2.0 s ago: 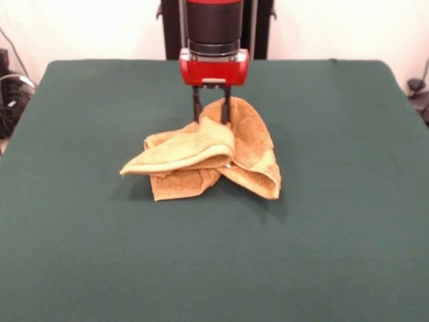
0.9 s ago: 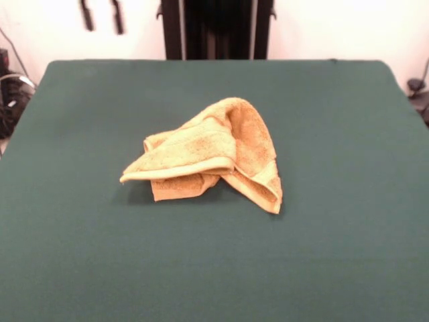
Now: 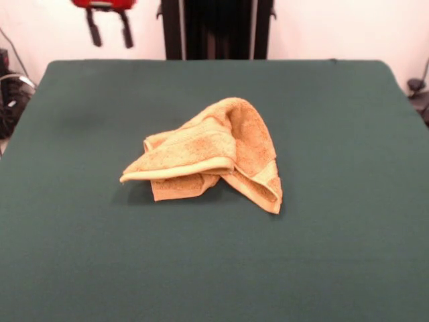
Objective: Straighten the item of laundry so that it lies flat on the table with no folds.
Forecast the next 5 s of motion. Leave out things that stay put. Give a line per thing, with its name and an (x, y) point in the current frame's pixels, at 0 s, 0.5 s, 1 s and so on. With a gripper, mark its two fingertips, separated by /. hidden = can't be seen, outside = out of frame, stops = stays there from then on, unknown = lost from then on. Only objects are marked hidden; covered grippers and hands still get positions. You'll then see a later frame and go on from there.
gripper: (124, 45)/(101, 44) (188, 51)/(163, 52) (240, 62)/(216, 65) (266, 86)/(244, 89) (263, 96)/(241, 98) (250, 104)/(229, 105) (251, 79)/(229, 80) (257, 52)/(236, 53) (256, 45)/(236, 47) (250, 61)/(229, 62) (235, 95)/(213, 95)

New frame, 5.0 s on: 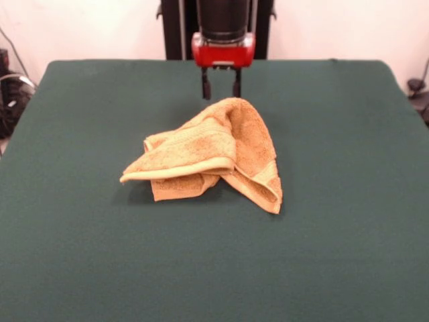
gripper: (235, 95)/(213, 95) (227, 120)/(205, 119) (230, 130)/(208, 129) (229, 132)/(207, 131) (223, 123)/(200, 121) (218, 69)/(192, 68) (223, 24)/(193, 23) (247, 41)/(216, 40) (259, 78)/(230, 78) (253, 111)/(226, 110) (251, 133)/(225, 132)

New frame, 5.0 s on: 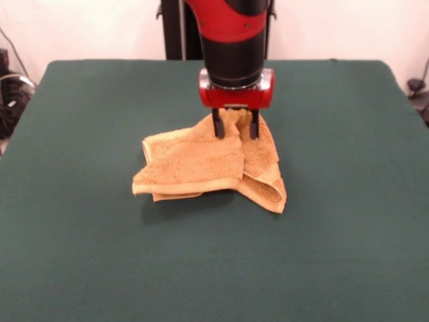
gripper: (251, 133)/(225, 132) (249, 152)/(225, 151) (248, 156)/(224, 155) (243, 157)/(218, 155) (242, 157)/(217, 155) (242, 157)/(217, 155) (241, 157)/(217, 155) (241, 157)/(217, 155) (241, 157)/(217, 155) (241, 158)/(217, 156) (226, 157)/(225, 157)

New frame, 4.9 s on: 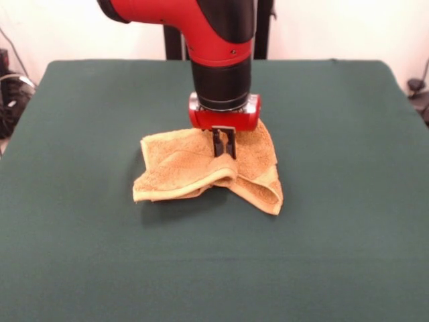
orange towel: (211, 164) (211, 164) (211, 163) (206, 160) (196, 147) (187, 133) (197, 141) stops
gripper: (231, 157)/(222, 157) (226, 157)/(225, 157) (226, 157)/(225, 157) (219, 145)/(219, 145) (180, 110)/(180, 110) (176, 84)/(176, 84) (206, 75)/(179, 74) (205, 60)/(178, 59) (192, 55)/(164, 54) (232, 90)/(206, 91) (248, 109)/(223, 110)

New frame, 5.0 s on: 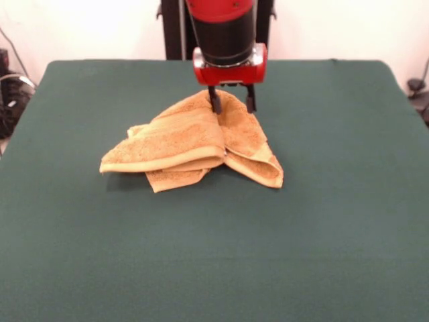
orange towel: (197, 141) (195, 142) (193, 143) (191, 143) (190, 143) (190, 143) (188, 144) (186, 144) (186, 144) (184, 143) (172, 136)
gripper: (248, 109)/(223, 110) (243, 130)/(219, 130) (237, 140)/(214, 140) (236, 141)/(213, 141) (235, 141)/(212, 141) (235, 141)/(212, 141) (217, 141)/(212, 141) (212, 141)/(212, 141) (212, 141)/(212, 141) (209, 137)/(209, 137) (172, 117)/(172, 117)

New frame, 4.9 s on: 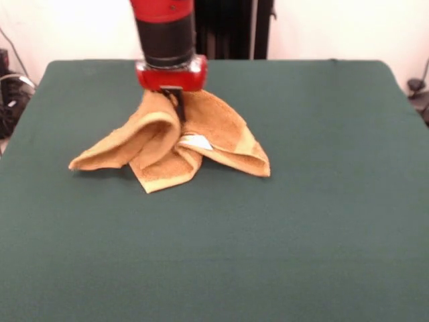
orange towel: (174, 138) (164, 130) (164, 127) stops
gripper: (180, 121)/(180, 121) (155, 102)/(155, 102) (159, 95)/(159, 95) (160, 95)/(160, 95) (149, 94)/(149, 94) (118, 87)/(118, 87) (96, 80)/(96, 80) (109, 81)/(109, 81) (128, 63)/(128, 63) (129, 15)/(129, 15) (146, 21)/(146, 21)

